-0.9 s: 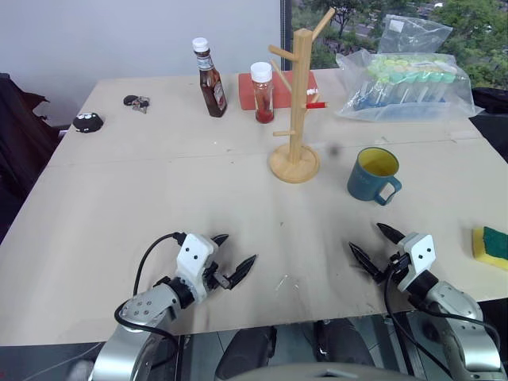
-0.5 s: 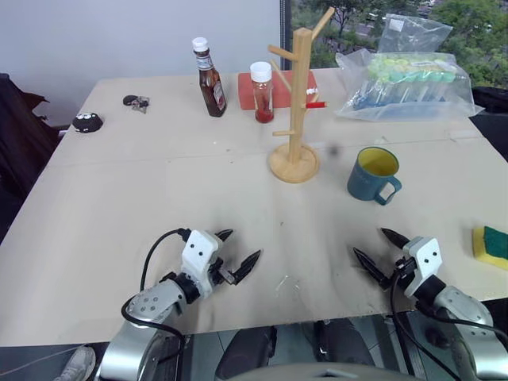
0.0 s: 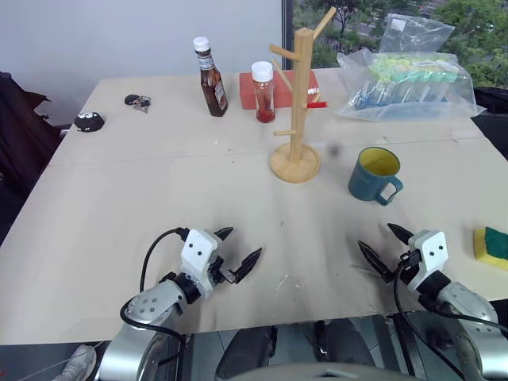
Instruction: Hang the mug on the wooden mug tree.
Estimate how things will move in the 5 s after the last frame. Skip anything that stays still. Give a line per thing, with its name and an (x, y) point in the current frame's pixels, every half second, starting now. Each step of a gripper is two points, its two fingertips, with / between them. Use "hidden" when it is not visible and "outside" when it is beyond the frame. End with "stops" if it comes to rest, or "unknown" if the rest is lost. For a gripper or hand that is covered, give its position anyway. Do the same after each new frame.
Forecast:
blue mug with yellow interior: (374, 175) (374, 175) (373, 174) (372, 183) (367, 167) (337, 133) (317, 123) (318, 121) (314, 128) (311, 129) (309, 129)
left gripper: (234, 228)/(263, 248) (264, 209)/(285, 245) (275, 202)/(294, 241) (271, 195)/(293, 233) (253, 170)/(287, 196) (232, 145)/(271, 169) (226, 141)/(270, 167) (222, 144)/(264, 166) (222, 148)/(263, 167) (221, 164)/(260, 182) (223, 220)/(256, 237)
right gripper: (358, 240)/(387, 224) (373, 202)/(409, 198) (380, 191)/(398, 193) (391, 183)/(399, 180) (386, 152)/(390, 146) (346, 102)/(348, 96) (325, 94)/(326, 89) (325, 95)/(327, 90) (321, 106)/(324, 93) (332, 111)/(343, 71) (348, 209)/(364, 183)

